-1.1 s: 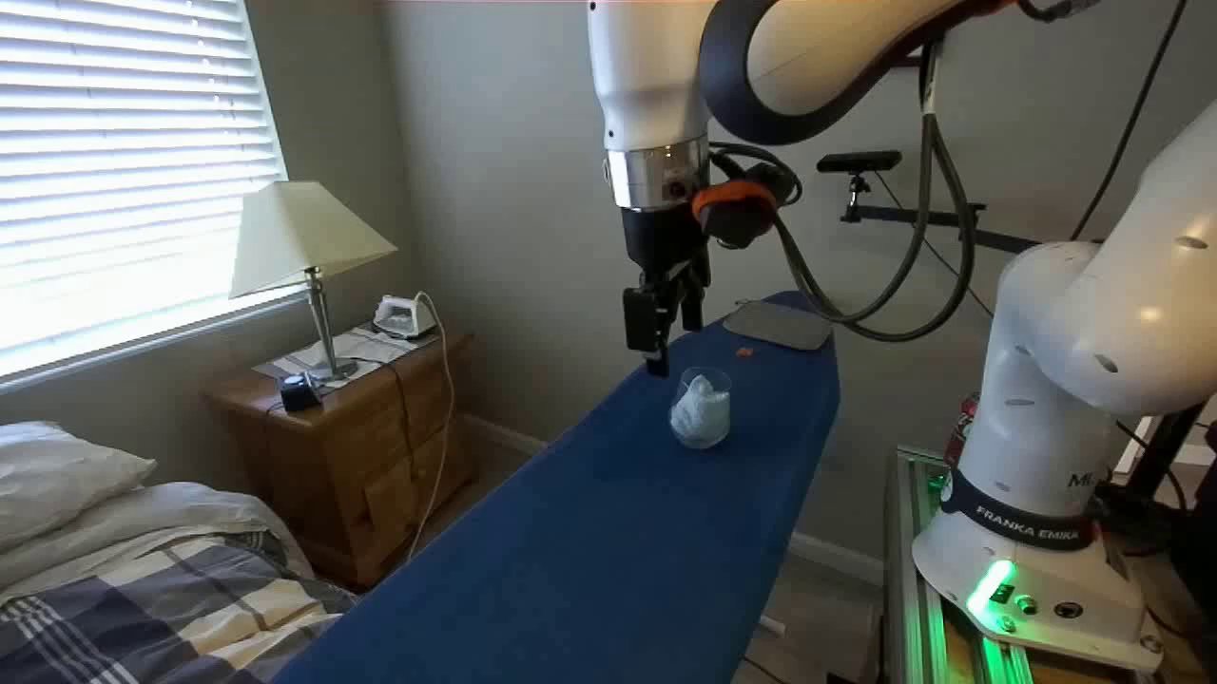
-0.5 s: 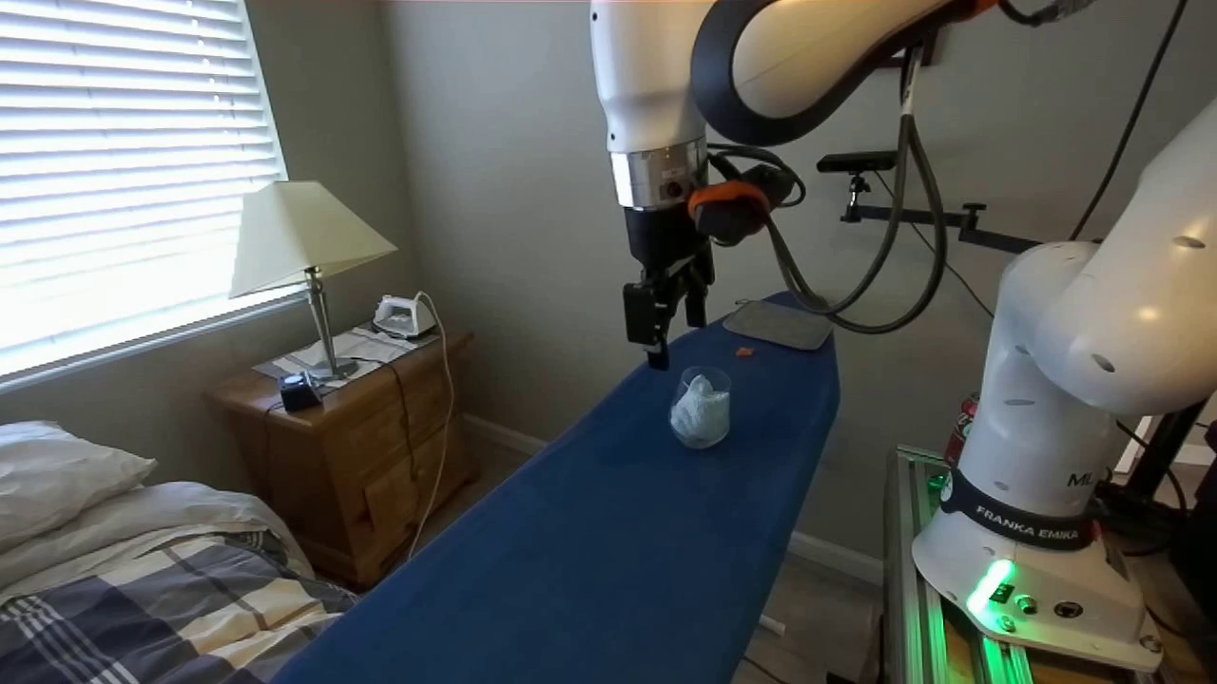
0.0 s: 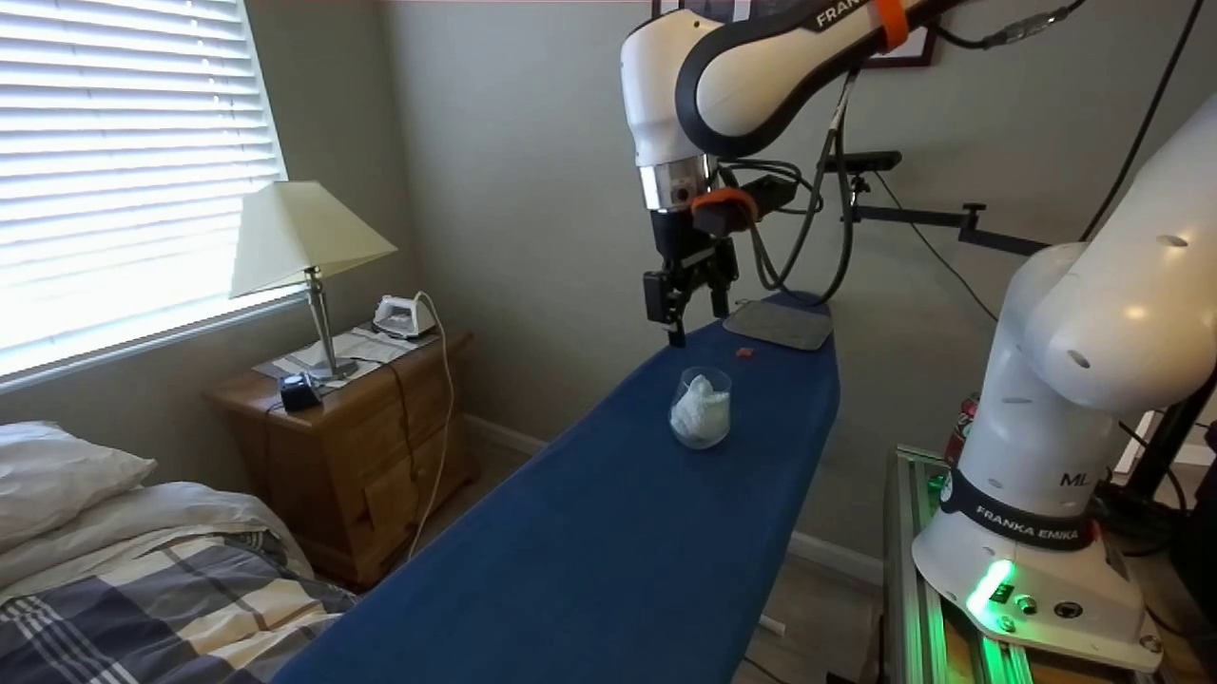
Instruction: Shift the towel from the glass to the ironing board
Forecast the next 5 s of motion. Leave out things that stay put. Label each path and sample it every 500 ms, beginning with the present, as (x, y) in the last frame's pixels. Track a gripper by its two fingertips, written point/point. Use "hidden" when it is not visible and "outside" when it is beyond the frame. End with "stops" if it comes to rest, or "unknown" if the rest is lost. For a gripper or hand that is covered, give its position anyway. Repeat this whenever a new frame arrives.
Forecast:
gripper: (721, 317)/(680, 344) (720, 352)/(701, 365) (714, 370)/(711, 371) (708, 375)/(703, 378) (703, 382)/(695, 386) (701, 382)/(691, 387) (698, 382)/(689, 386) (698, 384)/(686, 389) (698, 389)/(686, 394) (699, 399)/(690, 403) (692, 400)/(691, 400)

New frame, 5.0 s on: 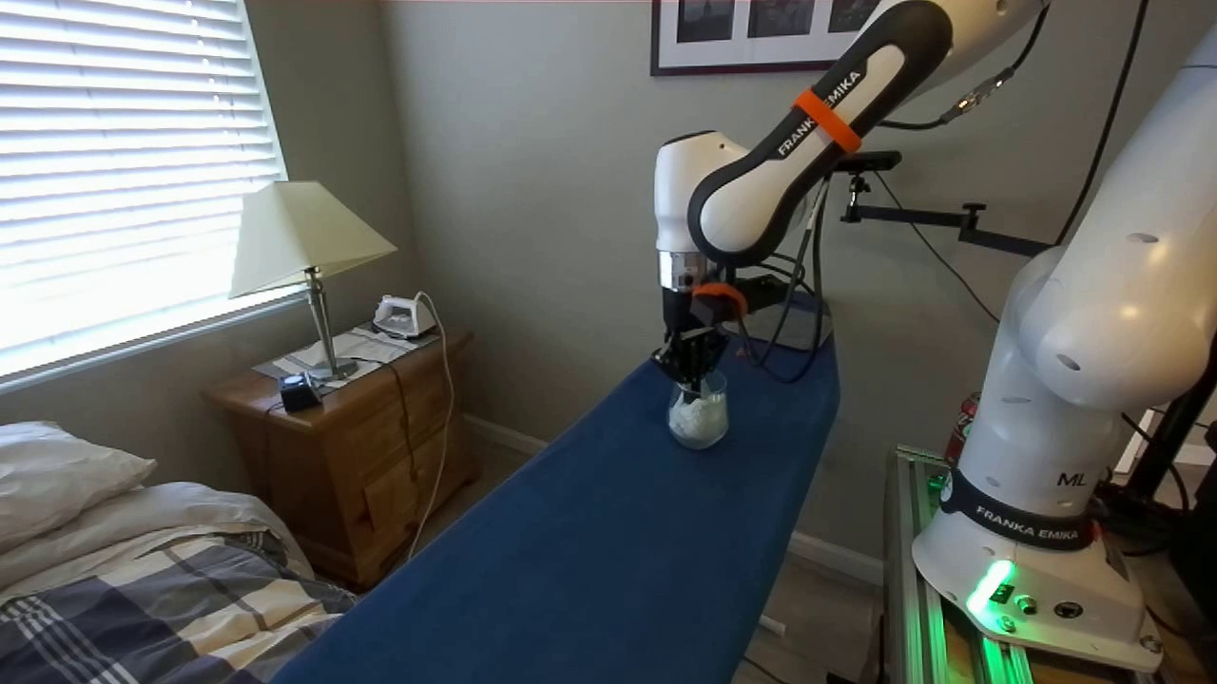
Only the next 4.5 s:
white towel: (698, 414) (696, 407) (696, 397) (695, 379) (678, 344) (668, 302) (686, 274) (702, 324) (699, 385) (696, 388)
gripper: (692, 400)/(691, 400) (687, 389)/(686, 390) (688, 374)/(687, 374) (685, 348)/(685, 349) (673, 303)/(672, 304) (667, 252)/(666, 252) (696, 228)/(695, 228) (716, 245)/(706, 245) (733, 249)/(695, 252) (748, 230)/(701, 241)

